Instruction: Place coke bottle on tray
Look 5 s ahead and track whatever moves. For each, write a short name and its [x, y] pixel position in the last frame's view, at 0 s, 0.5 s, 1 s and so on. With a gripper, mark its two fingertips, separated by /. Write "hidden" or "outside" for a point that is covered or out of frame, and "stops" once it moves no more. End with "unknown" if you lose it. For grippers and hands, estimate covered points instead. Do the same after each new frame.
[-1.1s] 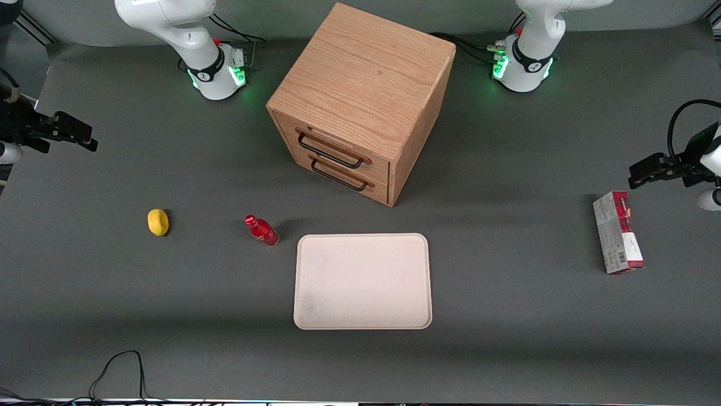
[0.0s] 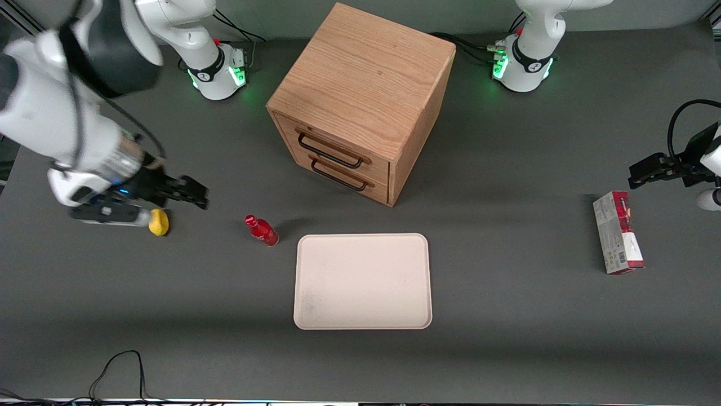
red coke bottle: [261, 230] [261, 230] [261, 230] [260, 231] [255, 233] [242, 235] [216, 235] [253, 261] [300, 291] [310, 302] [309, 303]
gripper: [167, 204]/[205, 206] [222, 229]/[258, 231] [238, 229]/[271, 229] [240, 225]/[267, 224] [248, 227]/[259, 226] [218, 225]/[231, 226] [185, 223]/[200, 224] [246, 270]/[260, 269] [290, 287]/[303, 287] [297, 296]/[309, 296] [282, 301]/[314, 299]

